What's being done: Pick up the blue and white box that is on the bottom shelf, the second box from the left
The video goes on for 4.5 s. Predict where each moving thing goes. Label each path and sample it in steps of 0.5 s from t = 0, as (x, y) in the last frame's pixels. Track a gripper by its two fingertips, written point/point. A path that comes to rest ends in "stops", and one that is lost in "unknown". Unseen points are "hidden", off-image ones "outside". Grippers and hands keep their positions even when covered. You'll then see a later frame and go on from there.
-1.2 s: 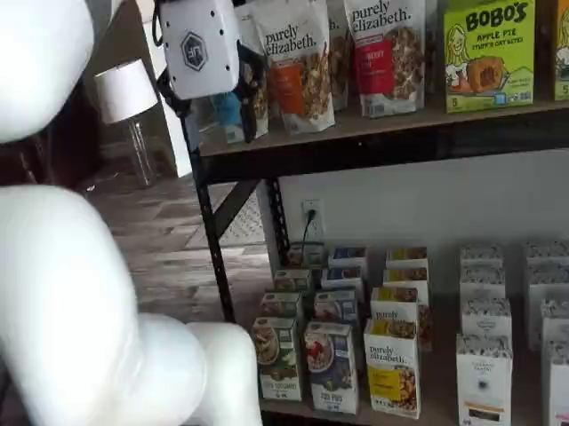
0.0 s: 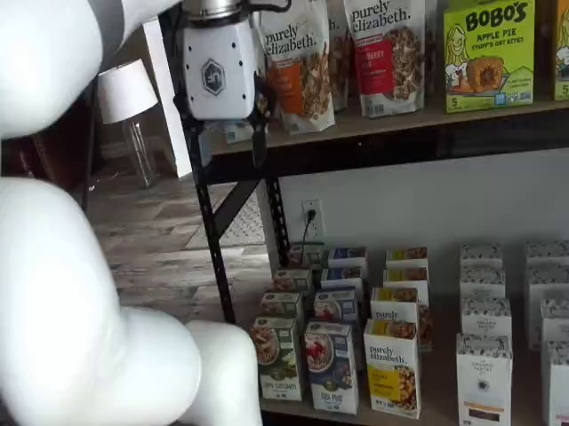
gripper: (206, 157)/(257, 159) (212, 193)/(260, 195) (216, 224)/(261, 227) (228, 244)/(271, 244) (238, 259)/(280, 259) (248, 278)/(289, 277) (261, 289)/(299, 288) (275, 296)/(313, 296) (274, 303)/(310, 304) (279, 313)/(314, 313)

